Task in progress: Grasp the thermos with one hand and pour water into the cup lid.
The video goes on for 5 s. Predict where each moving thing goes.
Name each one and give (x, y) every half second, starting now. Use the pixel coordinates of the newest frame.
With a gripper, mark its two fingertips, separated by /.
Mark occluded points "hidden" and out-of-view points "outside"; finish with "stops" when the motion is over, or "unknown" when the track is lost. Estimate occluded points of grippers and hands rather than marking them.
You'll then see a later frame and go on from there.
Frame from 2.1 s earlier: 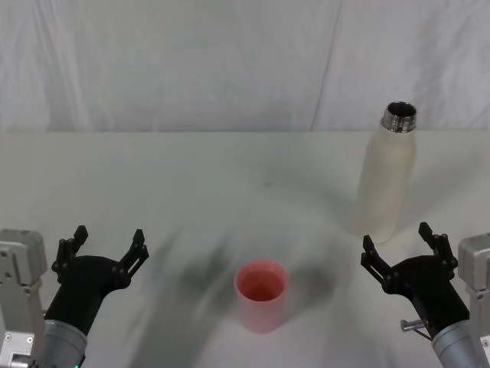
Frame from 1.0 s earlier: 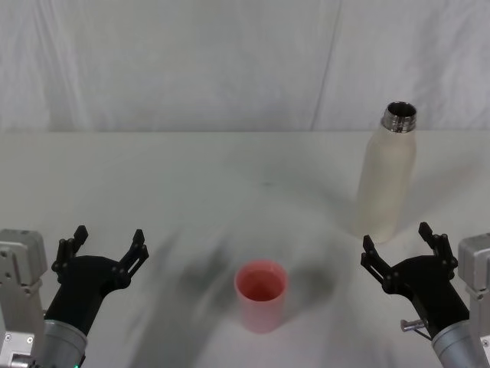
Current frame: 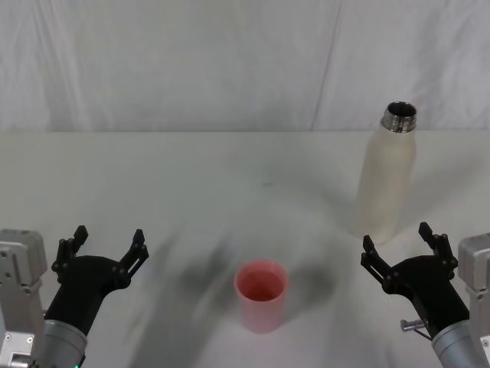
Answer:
robot's right gripper: (367, 234)/(420, 223) (367, 234)/(420, 223) (367, 234)/(420, 223) (367, 234)/(420, 223) (369, 232)/(421, 222) (376, 218)/(425, 211) (374, 203)/(421, 196) (372, 200)/(417, 193) (367, 198)/(411, 192) (364, 201)/(408, 195) (363, 197)/(407, 190)

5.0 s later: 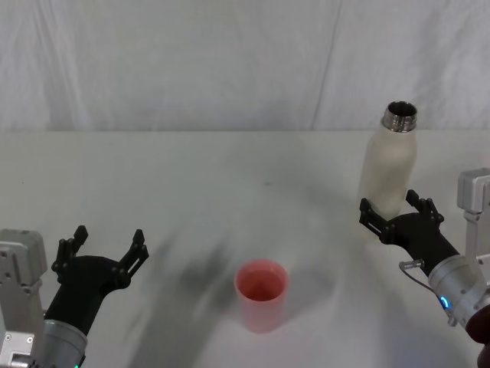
cream thermos bottle: (385, 176) (386, 174) (385, 175) (385, 176) (384, 176) (385, 173) (387, 169) (392, 166) (401, 165) (406, 166) (398, 179)
robot's right gripper: (363, 197)/(407, 190) (362, 190)/(405, 184) (356, 187)/(398, 181) (353, 187)/(395, 180) (354, 186)/(394, 180) (354, 186)/(394, 180) (354, 186)/(394, 180) (362, 176)/(403, 168) (373, 177)/(415, 165) (378, 186)/(422, 168) (377, 199)/(423, 173)

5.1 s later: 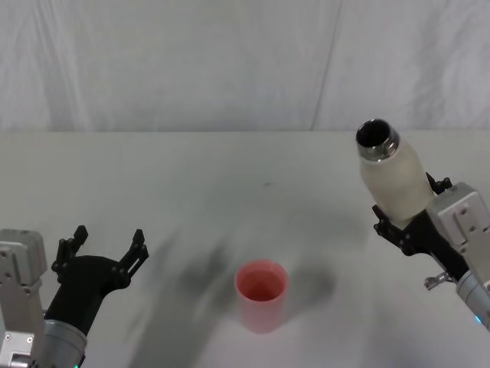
cream thermos bottle: (396, 181) (381, 199) (368, 215) (364, 227) (364, 225) (363, 221) (361, 220) (358, 221) (354, 224) (351, 225) (350, 223)
robot's right gripper: (376, 203)/(422, 175) (369, 223)/(412, 189) (362, 233)/(400, 196) (360, 238)/(391, 199) (362, 235)/(392, 196) (362, 229)/(389, 190) (362, 226)/(385, 187) (359, 227)/(379, 187) (355, 230)/(374, 191) (354, 230)/(371, 191) (353, 226)/(368, 188)

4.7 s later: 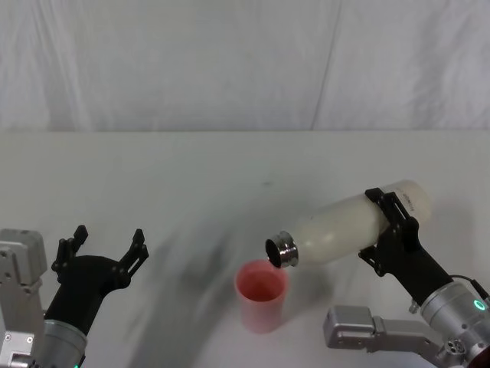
cream thermos bottle: (350, 225) (349, 222) (349, 220) (349, 219) (348, 214) stops
robot's right gripper: (353, 229)/(369, 190) (353, 224)/(367, 186) (353, 222)/(367, 184) (353, 221)/(366, 183) (351, 217)/(364, 179) (350, 212)/(363, 174) (351, 214)/(363, 176) stops

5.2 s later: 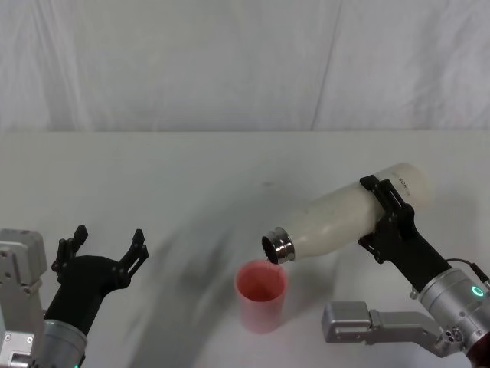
cream thermos bottle: (348, 214) (348, 215) (347, 214) (347, 214) (347, 215) (347, 216) (347, 212) (350, 199) (362, 185) (385, 165) (393, 162)
robot's right gripper: (351, 216)/(363, 178) (350, 216)/(363, 178) (351, 216)/(363, 177) (350, 215)/(362, 177) (350, 217)/(362, 179) (350, 218)/(362, 180) (348, 215)/(364, 176) (345, 208)/(373, 165) (348, 203)/(386, 164) (356, 189)/(399, 159) (360, 184)/(400, 163)

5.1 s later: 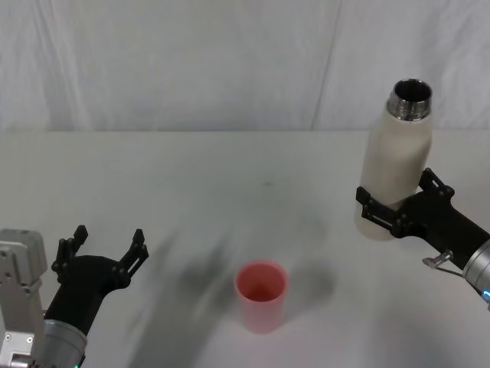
cream thermos bottle: (394, 162) (395, 169) (394, 171) (391, 165) (384, 159) (380, 160) (377, 164) (374, 166) (373, 169) stops
robot's right gripper: (359, 187)/(399, 166) (360, 194)/(400, 176) (365, 190)/(406, 175) (360, 182)/(400, 170) (353, 175)/(392, 164) (347, 176)/(386, 166) (349, 178)/(386, 169) (344, 180)/(382, 169) (345, 184)/(382, 173) stops

